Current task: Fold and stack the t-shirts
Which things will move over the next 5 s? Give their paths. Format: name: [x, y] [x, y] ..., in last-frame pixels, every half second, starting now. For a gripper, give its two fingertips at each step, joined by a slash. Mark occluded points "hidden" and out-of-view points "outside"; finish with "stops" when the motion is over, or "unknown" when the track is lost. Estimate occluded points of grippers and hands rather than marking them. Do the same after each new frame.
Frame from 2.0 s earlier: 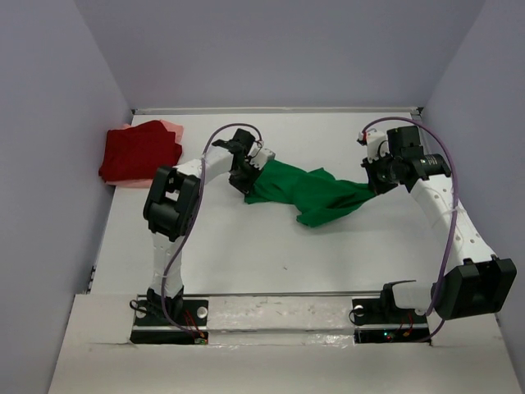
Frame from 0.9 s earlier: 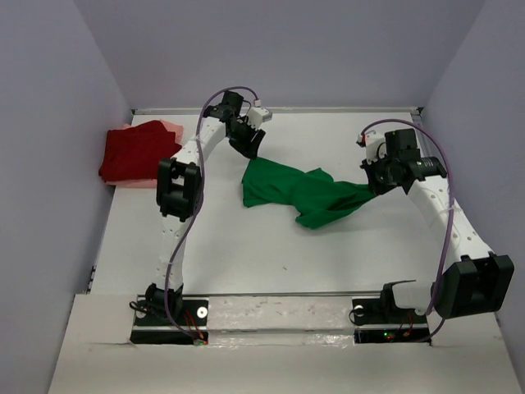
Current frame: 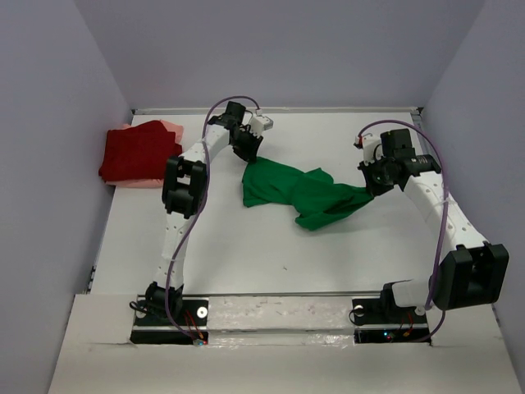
green t-shirt: [304, 193] [295, 179] [283, 157] [277, 138] [274, 141] [274, 145] [278, 138] [284, 125] [284, 139] [279, 165] [274, 186]
robot's left gripper: [255, 161]/[256, 162] [254, 162]/[254, 162] [217, 107]/[217, 107] [173, 87]/[173, 87] [153, 88]/[153, 88] [120, 92]/[120, 92] [163, 108]/[163, 108] [179, 74]/[179, 74] [156, 115]/[156, 115] [139, 95]/[139, 95] [175, 110]/[177, 111]
robot's right gripper: [367, 191]/[367, 191] [368, 190]/[368, 190] [364, 151]/[364, 151] [377, 99]/[377, 99] [394, 107]/[394, 107] [416, 105]/[416, 105] [375, 119]/[375, 119] [372, 88]/[372, 88] [389, 121]/[389, 121] [421, 101]/[421, 101] [363, 138]/[365, 138]

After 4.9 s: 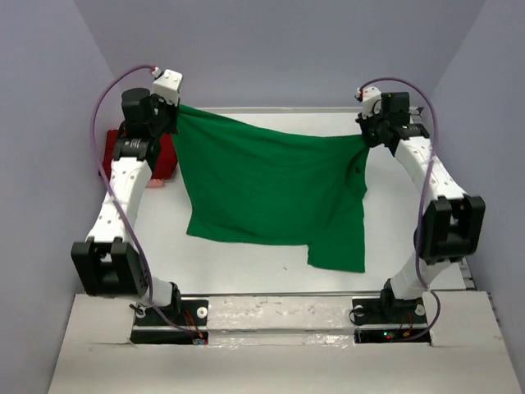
robot's left gripper: [174, 110]/[174, 110] [188, 115]/[212, 125] [174, 120]/[203, 135] [185, 172]/[208, 187] [182, 192]/[205, 205] [186, 208]/[202, 217] [175, 231]/[189, 236] [179, 243]/[189, 245] [179, 233]/[187, 235] [182, 230]/[187, 231] [186, 226]/[186, 226]
robot's right gripper: [366, 136]/[366, 136] [350, 141]/[369, 131] [363, 150]/[384, 140] [359, 184]/[374, 177] [358, 205]/[368, 200] [359, 210]/[369, 205] [359, 209]/[369, 205] [358, 211]/[368, 206] [358, 214]/[368, 210] stops

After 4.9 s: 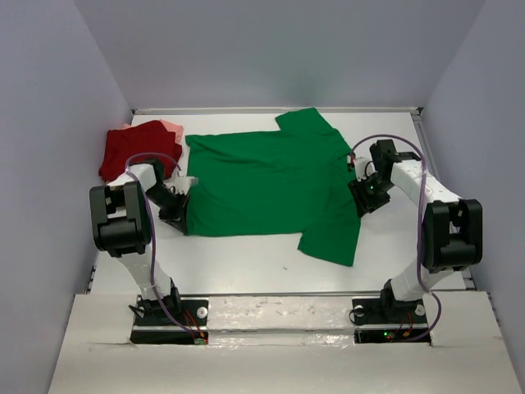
green t-shirt: [281, 184] [281, 183] [281, 183] [282, 176] [280, 167] [279, 167] [279, 169] [280, 169] [280, 168] [280, 167] [281, 164]
robot's left gripper: [187, 231]/[187, 231] [184, 221]/[184, 221] [184, 221]/[184, 221] [179, 202]/[179, 202] [173, 186]/[173, 186] [176, 187]/[176, 187] [186, 187]/[186, 187] [193, 185]/[193, 185] [188, 182]/[188, 182] stops
robot's right gripper: [359, 216]/[368, 212] [355, 219]/[363, 217] [357, 214]/[357, 214] [367, 198]/[367, 198] [369, 191]/[369, 191] [365, 188]/[365, 188] [358, 191]/[358, 191] [355, 185]/[355, 185] [352, 181]/[352, 181] [357, 179]/[357, 179] [359, 175]/[359, 175]

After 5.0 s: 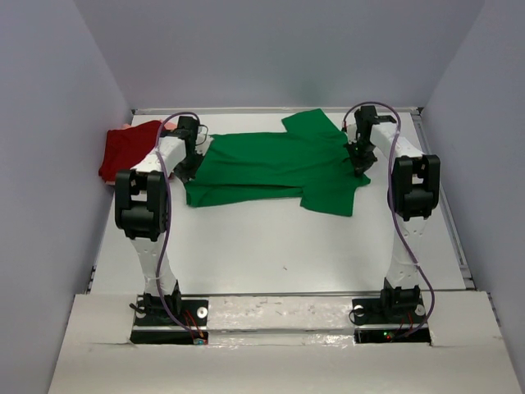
robot's left gripper: [185, 181]/[185, 181] [187, 180]/[187, 180] [182, 177]/[189, 181] [170, 167]/[192, 180] [182, 180]/[204, 192] [176, 180]/[200, 191] [156, 186]/[181, 192] [146, 190]/[172, 195] stops
robot's right gripper: [359, 175]/[359, 175] [360, 168]/[360, 168] [351, 173]/[367, 168] [354, 167]/[371, 161] [363, 165]/[376, 160] [357, 198]/[369, 192] [327, 210]/[335, 200] [329, 211]/[335, 199] [330, 210]/[335, 200] [333, 203]/[333, 203] [335, 183]/[335, 183]

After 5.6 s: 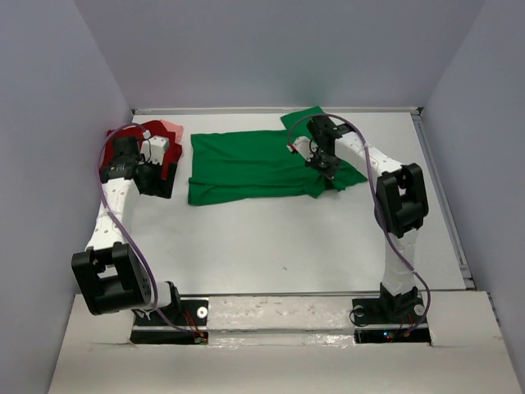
robot's right gripper: [330, 178]/[330, 178] [329, 160]/[329, 160] [326, 157]/[326, 157] [324, 146]/[324, 146] [323, 139]/[323, 139] [324, 140]/[325, 138] [319, 144]/[328, 130] [324, 146]/[330, 135] [310, 152]/[313, 147] [306, 162]/[310, 156] [307, 162]/[308, 160]

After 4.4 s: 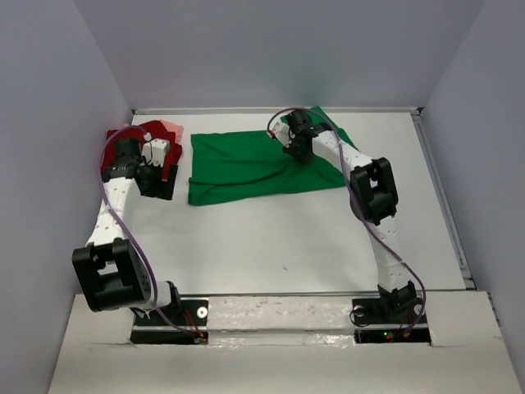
robot's right gripper: [306, 160]/[310, 155] [306, 162]/[309, 157] [306, 161]/[306, 161] [306, 153]/[306, 153] [307, 166]/[309, 162] [306, 168]/[309, 163] stops

